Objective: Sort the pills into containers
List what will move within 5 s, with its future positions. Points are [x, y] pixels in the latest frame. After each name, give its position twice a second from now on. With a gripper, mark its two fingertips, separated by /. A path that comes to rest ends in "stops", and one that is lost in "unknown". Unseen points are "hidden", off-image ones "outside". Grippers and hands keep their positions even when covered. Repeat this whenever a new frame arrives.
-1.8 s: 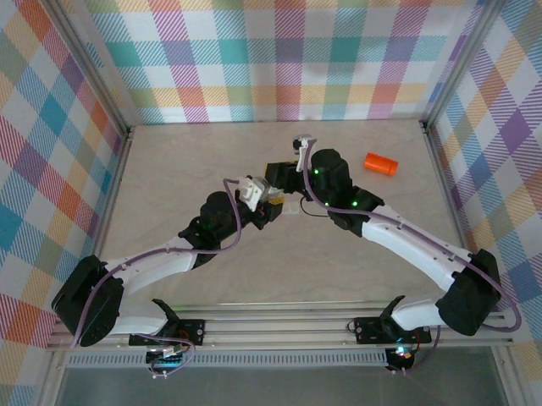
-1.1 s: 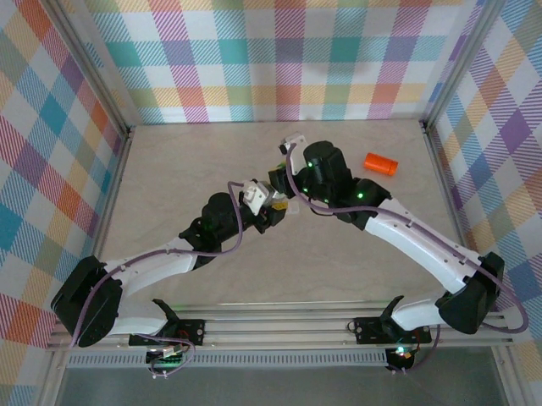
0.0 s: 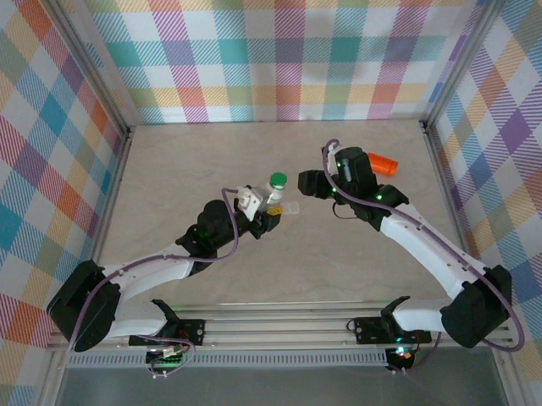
white pill bottle with green cap: [275, 191] [277, 194] [279, 197] [279, 195] [271, 195] [265, 198] [265, 204] [265, 210] hidden hidden hidden
robot's left gripper: [270, 196]/[281, 207] [276, 199]/[286, 210] [279, 200]/[289, 212] [275, 200]/[285, 212] [262, 202]/[273, 213] [250, 210]/[262, 219] [253, 219]/[264, 227] [249, 222]/[259, 231] [247, 220]/[257, 229] [245, 217]/[254, 227] [241, 213]/[250, 223]
robot's right gripper: [301, 178]/[317, 178] [286, 171]/[300, 173] [273, 180]/[290, 178] [277, 179]/[296, 176] [307, 181]/[330, 175] [304, 215]/[325, 205] [303, 218]/[325, 208] stops

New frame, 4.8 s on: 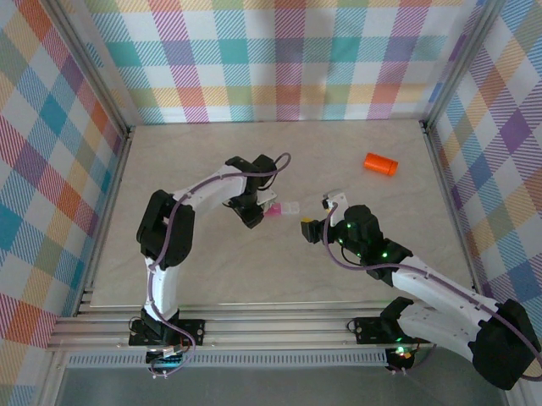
robot's left gripper: [240, 212]/[249, 223] [238, 211]/[246, 222] [243, 209]/[249, 222] [248, 200]/[253, 214] [254, 204]/[258, 218] [253, 207]/[257, 221] [247, 199]/[248, 213] [249, 192]/[246, 206] [246, 193]/[245, 207] [241, 195]/[242, 209] [237, 193]/[247, 204]

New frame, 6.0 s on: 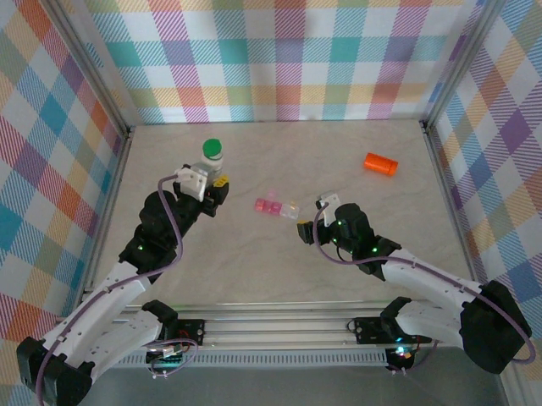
white pill bottle with green cap: [211, 162] [191, 158] [168, 170] [186, 181] [197, 190] [198, 197] stops
robot's left gripper: [208, 167]/[224, 175] [195, 164]/[212, 169] [179, 168]/[195, 172] [200, 178]/[215, 184] [202, 198]/[216, 204] [204, 204]/[218, 210] stops
robot's right gripper: [300, 222]/[321, 212] [300, 222]/[321, 212] [294, 228]/[314, 215] [288, 224]/[305, 207] [298, 225]/[306, 204] [294, 217]/[297, 197] [295, 221]/[297, 204] [294, 219]/[296, 205] [294, 217]/[296, 205] [297, 216]/[297, 207] [301, 218]/[301, 209]

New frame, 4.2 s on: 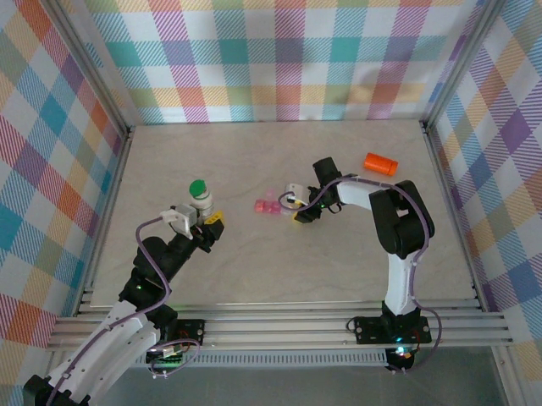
pink and clear pill organizer: [277, 208] [279, 210] [282, 211] [287, 211] [293, 211] [296, 211] [298, 211] [299, 210] [302, 211] [301, 214] [299, 219]
robot's right gripper: [295, 216]/[296, 206] [298, 217]/[299, 208] [302, 218]/[302, 209] [307, 216]/[306, 207] [314, 215]/[313, 206] [318, 214]/[317, 205] [318, 212]/[317, 203] [319, 209]/[318, 200] [324, 211]/[322, 202] [323, 212]/[321, 203] [318, 226]/[317, 210]

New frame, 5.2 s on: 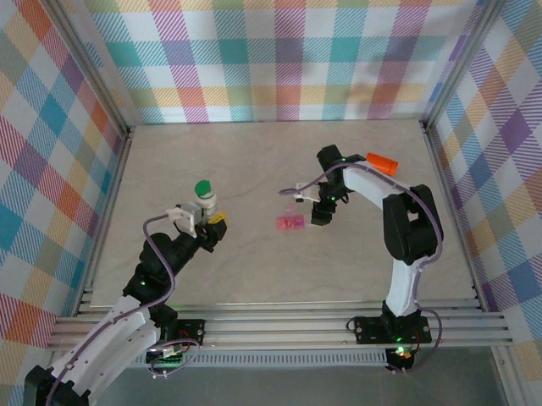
white pill bottle with green cap: [207, 200] [233, 211] [264, 216] [278, 216] [283, 218] [284, 216] [292, 211] [279, 225] [259, 228] [253, 223] [253, 222]
robot's left gripper: [210, 206]/[224, 212] [235, 216]/[246, 226] [264, 219]/[272, 233] [276, 219]/[284, 233] [283, 223]/[290, 238] [270, 207]/[289, 236] [221, 204]/[251, 221] [172, 215]/[201, 205] [183, 213]/[211, 203] [189, 215]/[215, 205] [214, 220]/[232, 215]
robot's right gripper: [313, 220]/[314, 202] [299, 192]/[307, 173] [282, 214]/[287, 195] [276, 232]/[276, 210] [276, 231]/[275, 217] [275, 224]/[277, 211] [288, 195]/[297, 185] [265, 242]/[269, 230] [253, 227]/[258, 216] [242, 229]/[252, 211] [253, 209]/[265, 197]

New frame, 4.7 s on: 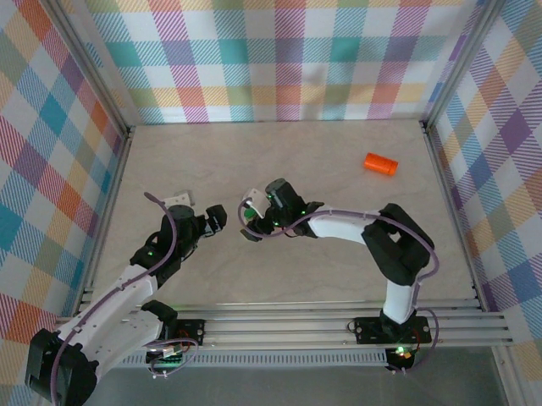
robot's left gripper: [195, 216]/[219, 209] [221, 219]/[235, 215] [228, 219]/[240, 215] [232, 223]/[242, 219] [226, 222]/[236, 218] [221, 225]/[231, 222] [227, 227]/[237, 223] [229, 226]/[238, 222] [224, 225]/[232, 221] [224, 220]/[232, 217] [228, 218]/[236, 213]
robot's right gripper: [243, 228]/[254, 210] [256, 205]/[268, 197] [252, 208]/[263, 201] [252, 216]/[261, 208] [248, 213]/[260, 203] [244, 211]/[255, 201] [243, 215]/[252, 204] [241, 214]/[249, 202] stops

